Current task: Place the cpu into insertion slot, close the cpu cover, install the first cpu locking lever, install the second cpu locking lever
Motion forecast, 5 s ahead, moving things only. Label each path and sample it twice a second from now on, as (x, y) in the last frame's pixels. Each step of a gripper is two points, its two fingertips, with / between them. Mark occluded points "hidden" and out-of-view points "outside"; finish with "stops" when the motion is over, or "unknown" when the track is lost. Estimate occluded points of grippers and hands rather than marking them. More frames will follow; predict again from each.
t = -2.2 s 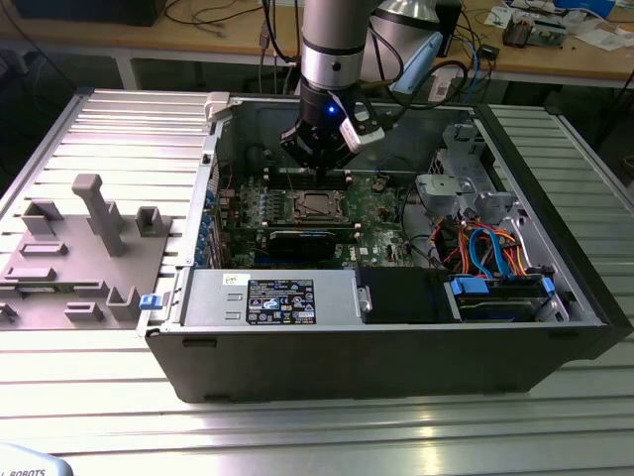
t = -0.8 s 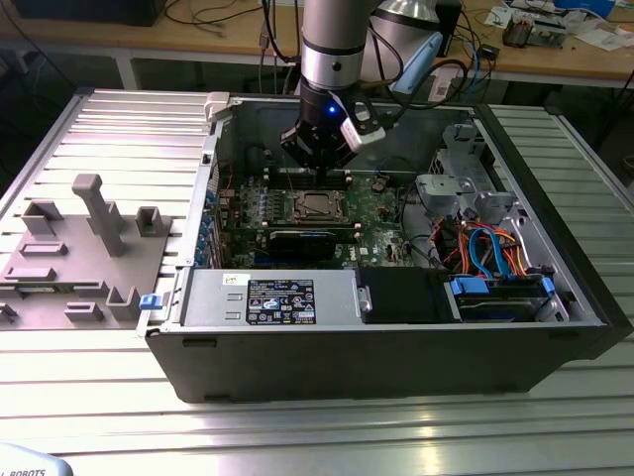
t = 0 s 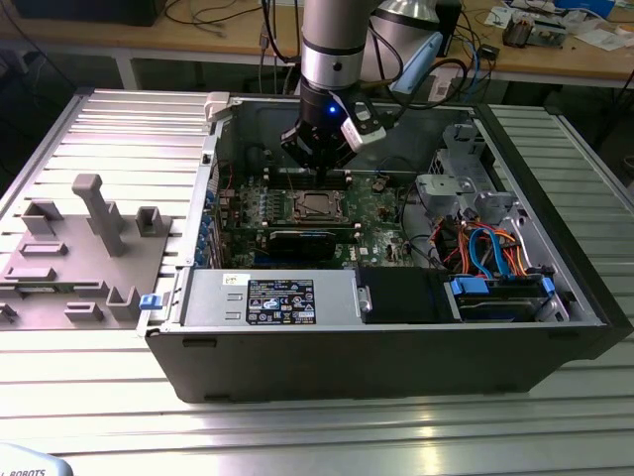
gripper: (319, 185)/(319, 185) (319, 185)/(319, 185) (319, 185)/(319, 185) (318, 185)/(318, 185) (317, 185)/(317, 185) (315, 185)/(315, 185) (314, 184)/(314, 184) (311, 184)/(311, 184) (308, 184)/(307, 184) stops

